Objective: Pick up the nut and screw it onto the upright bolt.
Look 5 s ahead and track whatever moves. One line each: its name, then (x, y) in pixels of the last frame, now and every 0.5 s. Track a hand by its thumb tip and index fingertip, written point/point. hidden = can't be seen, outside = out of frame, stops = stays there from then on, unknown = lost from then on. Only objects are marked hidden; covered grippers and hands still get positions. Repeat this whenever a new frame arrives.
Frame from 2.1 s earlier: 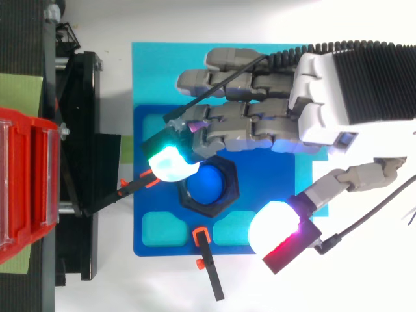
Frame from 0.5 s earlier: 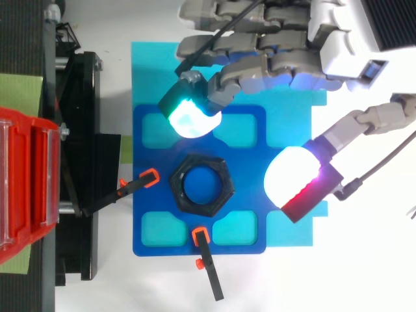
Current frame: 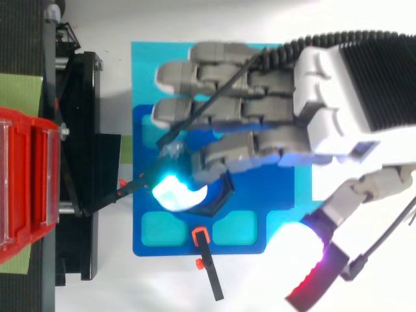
five-fingered robot hand: (285, 265)/(172, 196) (290, 309)/(162, 237) (265, 287)/(156, 220) (240, 266)/(150, 204) (230, 242)/(148, 184) (242, 192)/(169, 141) (248, 178)/(174, 129) (248, 208)/(163, 160) (248, 225)/(157, 178) (251, 210)/(168, 164) (256, 189)/(198, 143)

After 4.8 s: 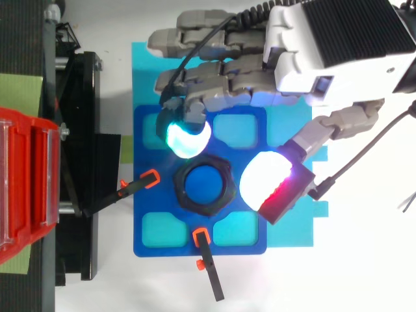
five-fingered robot hand: (256, 189)/(185, 144) (256, 189)/(218, 143) (255, 194)/(214, 147) (257, 208)/(151, 149) (236, 213)/(140, 164) (236, 205)/(158, 160) (244, 193)/(184, 151) (251, 182)/(210, 142) (254, 173)/(199, 130) (255, 176)/(147, 131) (248, 213)/(143, 172)

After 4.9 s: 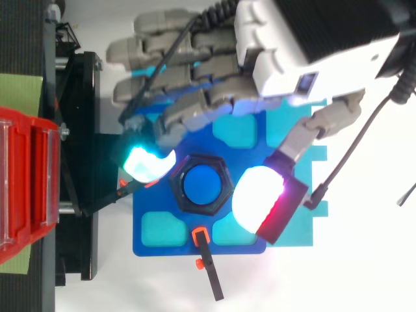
five-fingered robot hand: (250, 209)/(143, 168) (241, 229)/(143, 188) (240, 228)/(145, 187) (243, 213)/(157, 172) (250, 193)/(176, 154) (258, 175)/(192, 139) (263, 166)/(197, 131) (261, 187)/(162, 149) (254, 206)/(152, 167) (251, 207)/(157, 169) (257, 188)/(179, 150)

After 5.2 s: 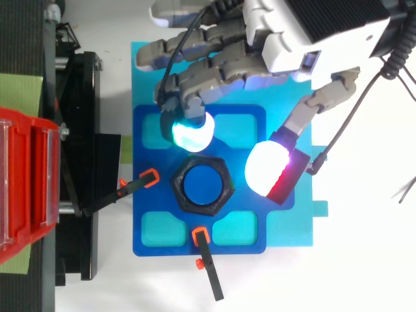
five-fingered robot hand: (261, 176)/(191, 138) (259, 180)/(172, 142) (258, 184)/(152, 146) (255, 202)/(153, 167) (255, 199)/(162, 164) (258, 185)/(184, 149) (261, 169)/(196, 130) (263, 169)/(171, 131) (263, 182)/(157, 147) (260, 197)/(163, 161) (259, 190)/(182, 155)

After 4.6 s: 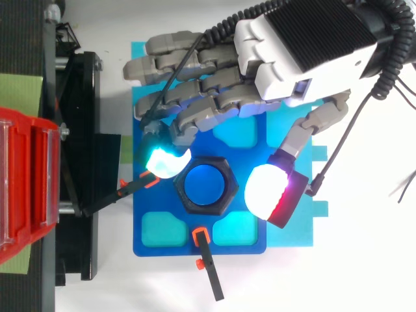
five-fingered robot hand: (260, 200)/(164, 164) (259, 187)/(186, 153) (260, 177)/(194, 138) (261, 175)/(163, 127) (257, 190)/(146, 156) (252, 206)/(148, 178) (250, 207)/(153, 177) (252, 192)/(175, 158) (254, 177)/(197, 140) (254, 176)/(206, 137) (250, 187)/(172, 145)

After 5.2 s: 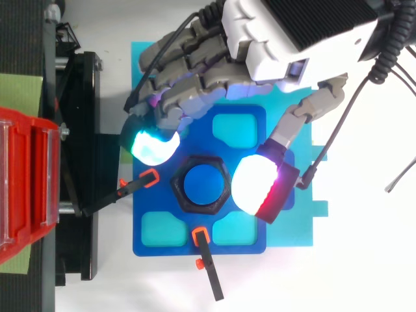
five-fingered robot hand: (248, 193)/(150, 151) (256, 217)/(146, 190) (259, 219)/(146, 199) (259, 208)/(149, 189) (262, 199)/(154, 180) (262, 183)/(165, 157) (262, 177)/(186, 145) (263, 173)/(204, 139) (269, 168)/(190, 141) (272, 176)/(152, 148) (270, 191)/(152, 166)

